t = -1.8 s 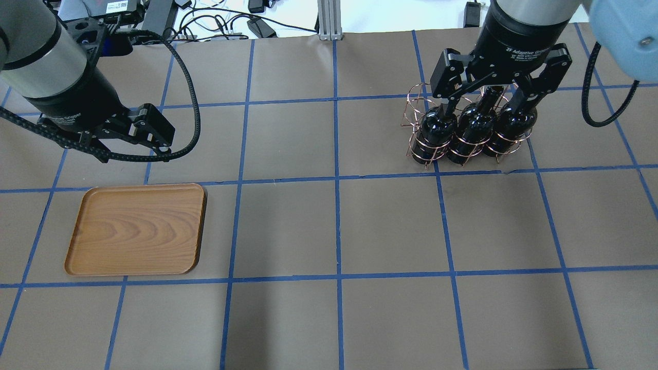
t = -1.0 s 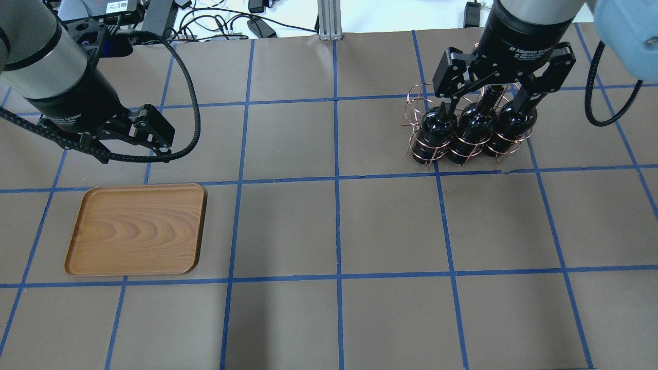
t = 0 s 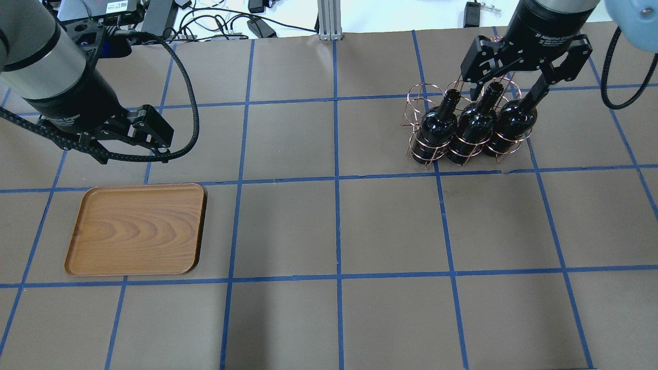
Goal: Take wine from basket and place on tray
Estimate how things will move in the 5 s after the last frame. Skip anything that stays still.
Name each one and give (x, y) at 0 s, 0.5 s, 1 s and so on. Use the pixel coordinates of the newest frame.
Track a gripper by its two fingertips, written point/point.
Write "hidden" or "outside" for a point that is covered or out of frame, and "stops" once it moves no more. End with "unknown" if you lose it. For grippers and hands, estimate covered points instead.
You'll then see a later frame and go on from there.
dark wine bottle: (474, 127) (474, 127) (474, 127) (474, 127) (474, 128) (477, 129) (480, 131) (436, 152) (370, 168) (323, 175) (292, 183)
robot's left gripper: (108, 158)/(165, 157) (108, 158)/(164, 157) (109, 159)/(165, 158) (110, 160)/(165, 159) (109, 160)/(165, 159) (110, 160)/(165, 159) (108, 160)/(164, 158) (105, 158)/(161, 156) (101, 157)/(157, 156) (86, 153)/(141, 152) (81, 152)/(136, 151)
robot's right gripper: (476, 96)/(533, 96) (479, 98)/(530, 94) (475, 92)/(519, 88) (474, 95)/(514, 91) (484, 95)/(501, 94) (494, 78)/(511, 76) (513, 66)/(533, 64) (441, 121)/(461, 120) (360, 143)/(378, 143) (313, 147)/(329, 149) (277, 160)/(293, 164)

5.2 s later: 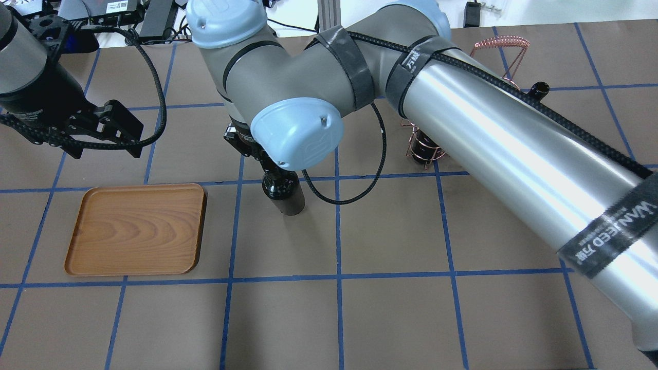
robot's left gripper: (81, 152)/(137, 152) (82, 154)/(137, 153) (82, 151)/(138, 150) (98, 145)/(151, 145) (168, 143)/(222, 142) (222, 150)/(274, 148) (239, 155)/(284, 154) (248, 165)/(287, 165) (257, 170)/(282, 170) (260, 170)/(281, 169) (265, 168)/(280, 168)
robot's right gripper: (271, 165)/(286, 169) (267, 157)/(297, 163) (313, 114)/(365, 122) (411, 91)/(469, 87) (440, 81)/(498, 74) (442, 88)/(501, 82) (453, 90)/(515, 82) stops

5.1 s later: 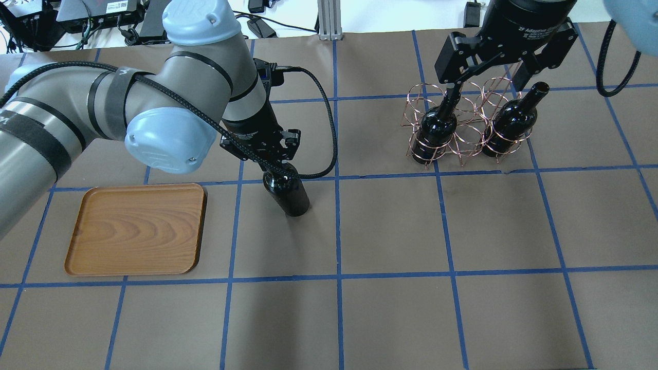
dark wine bottle: (286, 187) (242, 165) (167, 163) (120, 182) (107, 206) (101, 217) (102, 217) (103, 216) (100, 218) stops
robot's left gripper: (264, 166)/(280, 166) (224, 139)/(240, 140) (126, 127)/(142, 129) (73, 162)/(88, 163) (61, 182)/(76, 183) (61, 192)/(75, 193) (61, 192)/(76, 193) (62, 191)/(77, 192) (59, 189)/(78, 190) (41, 183)/(78, 185) (13, 154)/(68, 152)

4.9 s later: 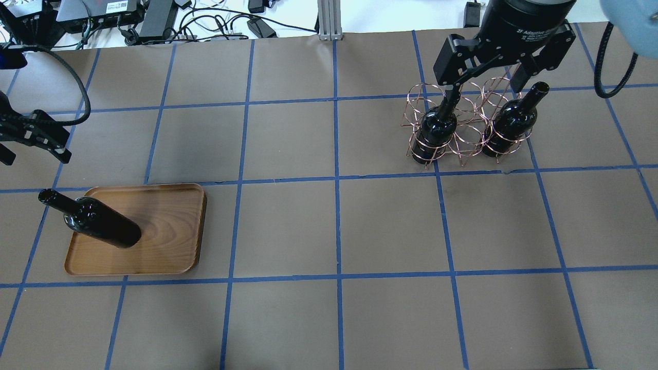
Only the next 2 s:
robot's left gripper: (13, 160)/(65, 159) (66, 135)/(123, 133) (118, 135)/(176, 138) (132, 137)/(188, 139) (135, 140)/(190, 141)

